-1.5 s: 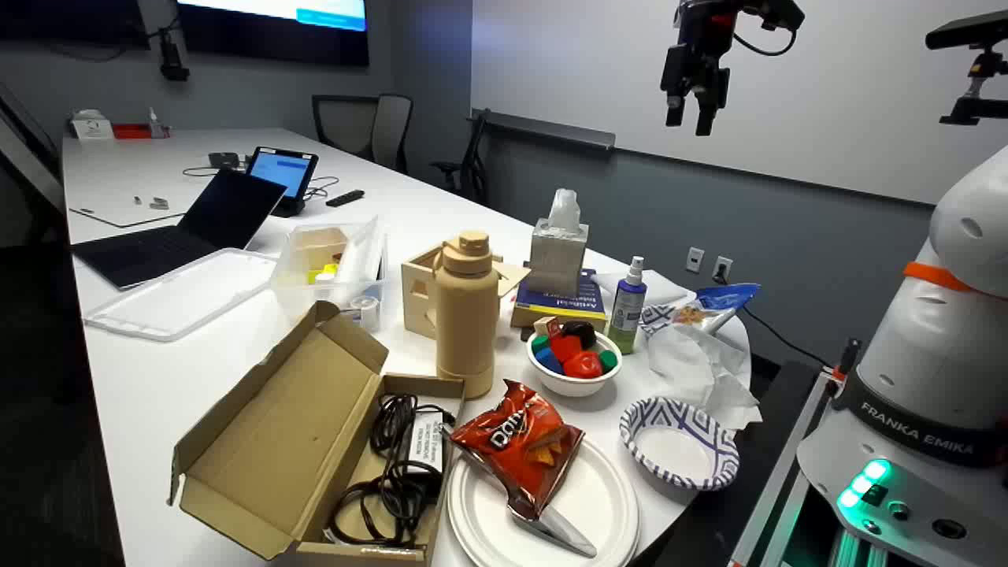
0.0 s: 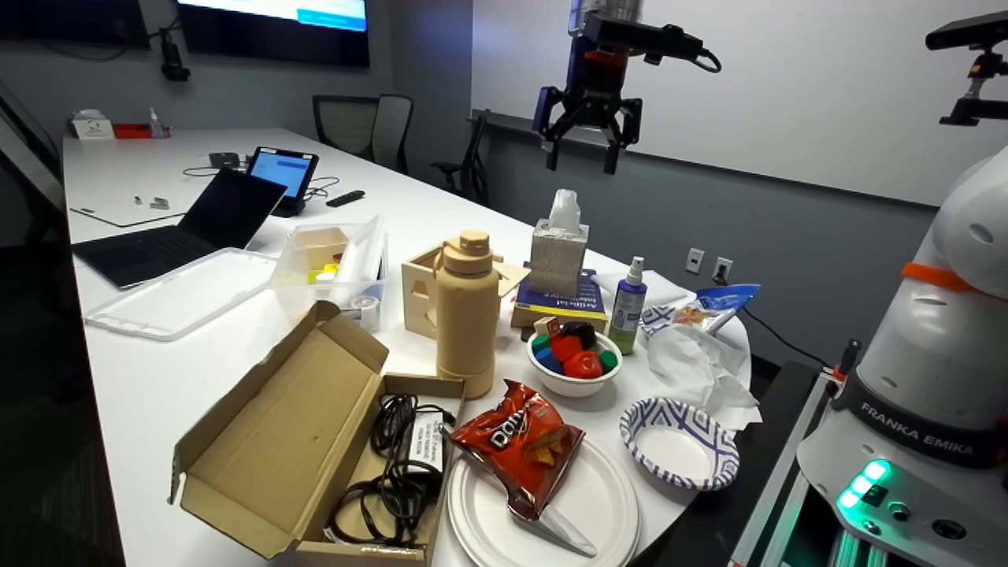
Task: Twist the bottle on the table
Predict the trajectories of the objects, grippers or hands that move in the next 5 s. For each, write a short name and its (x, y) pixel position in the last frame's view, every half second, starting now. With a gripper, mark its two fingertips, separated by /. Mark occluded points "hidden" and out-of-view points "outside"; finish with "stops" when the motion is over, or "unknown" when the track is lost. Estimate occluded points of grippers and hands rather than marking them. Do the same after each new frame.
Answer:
gripper: (607, 174)/(554, 172) (572, 187)/(516, 187) (534, 210)/(477, 213) (506, 227)/(448, 234) (495, 230)/(436, 238) (496, 227)/(436, 234) (499, 227)/(439, 232) (502, 231)/(441, 235) (498, 240)/(453, 243) (491, 241)/(461, 243) (491, 240)/(462, 243)

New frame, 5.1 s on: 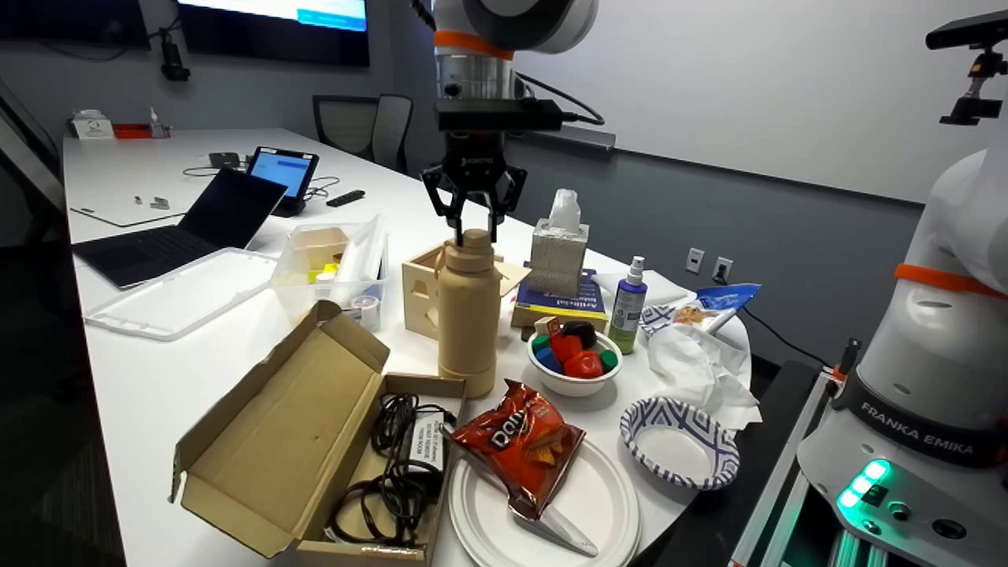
beige water bottle: (468, 318) (470, 317) (473, 316) (476, 315) (476, 313) (479, 312) stops
gripper: (491, 240)/(462, 243) (492, 239)/(465, 242) (494, 238)/(470, 242) (492, 238)/(472, 243) (489, 236)/(473, 241) (491, 236)/(479, 242) (488, 233)/(482, 240) (486, 232)/(486, 238) (487, 234)/(491, 242) (489, 235)/(495, 246) (486, 220)/(488, 229)

